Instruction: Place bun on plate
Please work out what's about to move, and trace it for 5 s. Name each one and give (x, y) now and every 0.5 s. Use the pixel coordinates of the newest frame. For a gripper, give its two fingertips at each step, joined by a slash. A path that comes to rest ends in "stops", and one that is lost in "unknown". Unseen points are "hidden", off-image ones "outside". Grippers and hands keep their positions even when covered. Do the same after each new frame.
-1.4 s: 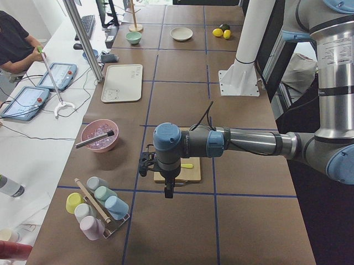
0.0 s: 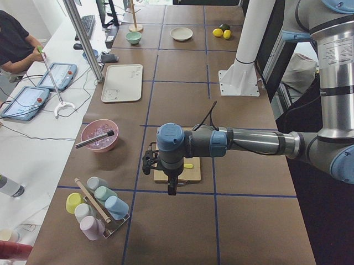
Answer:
cream round plate: (181, 34) (181, 34) (181, 34) (181, 34) (181, 34) (181, 34) (181, 34) (181, 34) (179, 34) (177, 35) (173, 42)
robot's right gripper: (180, 4)/outside (180, 4)/(178, 0) (181, 4)/(179, 0) (181, 5)/(179, 1) (180, 10)/(178, 6) (178, 23)/(178, 19) (179, 28)/(180, 25) (180, 30)/(181, 27) (181, 30)/(181, 29) (180, 30)/(180, 30) (174, 34)/(174, 34)

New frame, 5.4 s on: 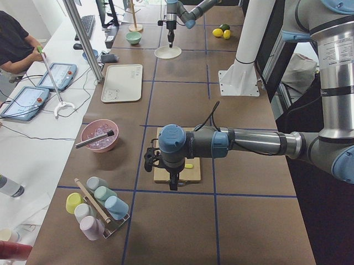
cream round plate: (168, 52) (171, 63) (174, 73) (175, 77) stops
robot's left gripper: (175, 186)/(177, 165) (175, 186)/(177, 165) (175, 186)/(177, 166) (175, 186)/(177, 166) (175, 186)/(177, 166) (174, 177)/(178, 158) (171, 159)/(176, 143) (171, 138)/(174, 126) (173, 137)/(176, 125) (173, 139)/(176, 127) (173, 138)/(176, 129)
robot's right gripper: (171, 49)/(171, 49) (174, 62)/(174, 62) (176, 68)/(176, 68) (178, 70)/(178, 70) (177, 71)/(178, 70) (171, 59)/(174, 56) (169, 40)/(172, 37) (172, 32)/(173, 29) stops

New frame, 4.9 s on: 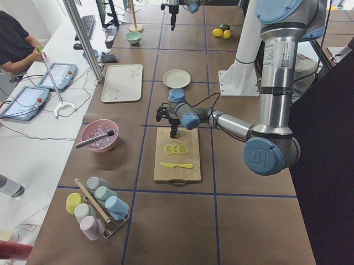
small white bun: (176, 133) (176, 130) (176, 128) (175, 110) (175, 88) (177, 84) (179, 80) stops
robot's left gripper: (173, 138)/(176, 128) (174, 137)/(175, 130) (174, 134)/(175, 130) (172, 114)/(173, 111) (175, 85)/(175, 82) (177, 79)/(176, 76) (178, 80)/(178, 77) (179, 81)/(178, 77) (179, 82)/(178, 74) (180, 81)/(179, 71) (182, 83)/(182, 73)

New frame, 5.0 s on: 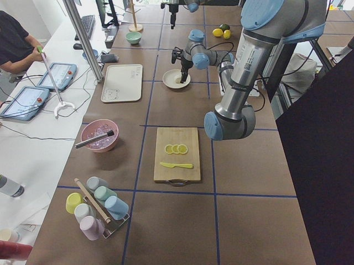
robot's left gripper: (181, 83)/(182, 73) (170, 103)/(174, 92) (160, 139)/(166, 124) (155, 180)/(163, 162) (158, 192)/(165, 172) (162, 194)/(167, 174) (164, 196)/(169, 176) (165, 192)/(168, 171) (171, 192)/(173, 172) (173, 194)/(174, 174) (173, 194)/(175, 174)
robot's right gripper: (172, 30)/(174, 27) (170, 22)/(171, 20) (172, 9)/(171, 5) (176, 5)/(174, 1) stops

